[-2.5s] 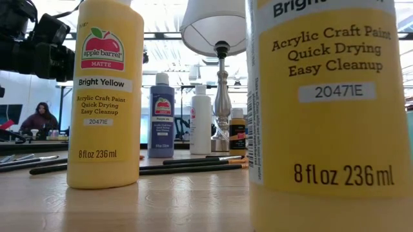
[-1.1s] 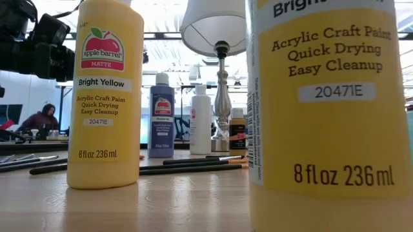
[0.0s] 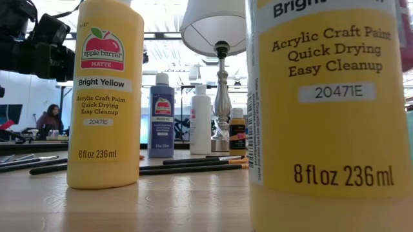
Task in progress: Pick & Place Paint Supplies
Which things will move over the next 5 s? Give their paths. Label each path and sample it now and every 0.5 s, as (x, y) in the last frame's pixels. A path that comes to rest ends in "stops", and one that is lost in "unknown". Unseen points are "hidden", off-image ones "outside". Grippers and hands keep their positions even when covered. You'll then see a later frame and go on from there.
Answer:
red paint bottle: (404, 34) (410, 18) hidden hidden hidden hidden hidden hidden hidden hidden hidden

